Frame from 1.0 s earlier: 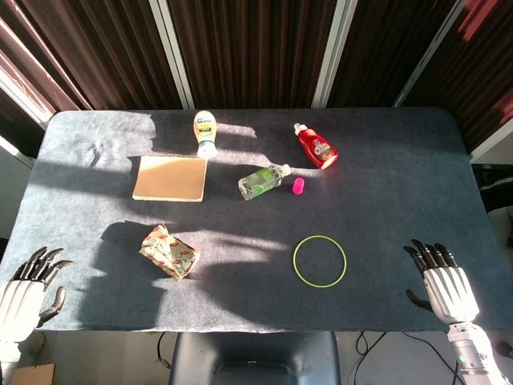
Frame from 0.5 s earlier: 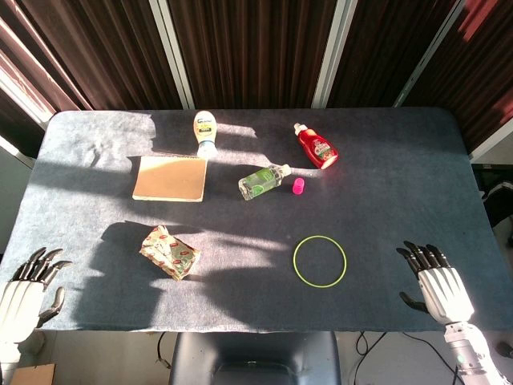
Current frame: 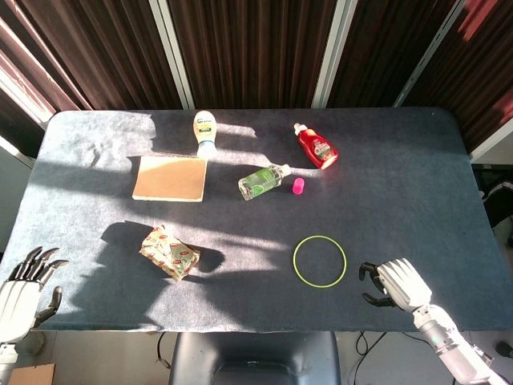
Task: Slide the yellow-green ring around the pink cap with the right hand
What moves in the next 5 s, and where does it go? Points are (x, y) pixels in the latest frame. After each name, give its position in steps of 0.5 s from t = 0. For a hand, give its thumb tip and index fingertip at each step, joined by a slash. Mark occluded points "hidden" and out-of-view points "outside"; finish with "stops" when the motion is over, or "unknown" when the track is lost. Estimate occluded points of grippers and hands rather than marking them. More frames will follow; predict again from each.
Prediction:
yellow-green ring: (320, 261) (320, 261) (320, 261) (323, 258) (335, 241) (322, 208) (302, 192) (293, 191) (294, 192) (295, 194) (297, 197)
right robot hand: (362, 294)/(362, 279) (343, 283)/(341, 274) (339, 283)/(337, 275) (338, 280)/(337, 275) (338, 268)/(337, 263) (323, 235)/(323, 231) (300, 217)/(301, 212) (290, 217)/(291, 212) (292, 218)/(292, 214) (296, 220)/(295, 214) (300, 221)/(297, 213)

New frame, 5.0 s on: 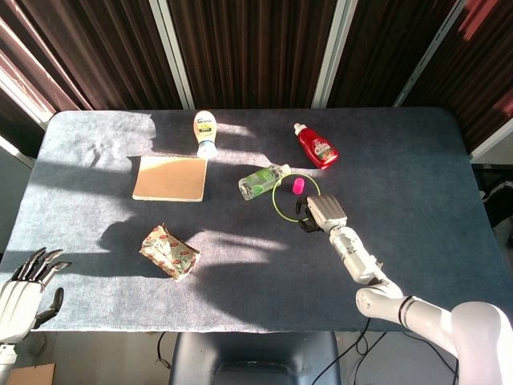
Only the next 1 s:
right robot hand: (300, 221)/(297, 213) (328, 225)/(325, 213) (400, 273)/(399, 237)

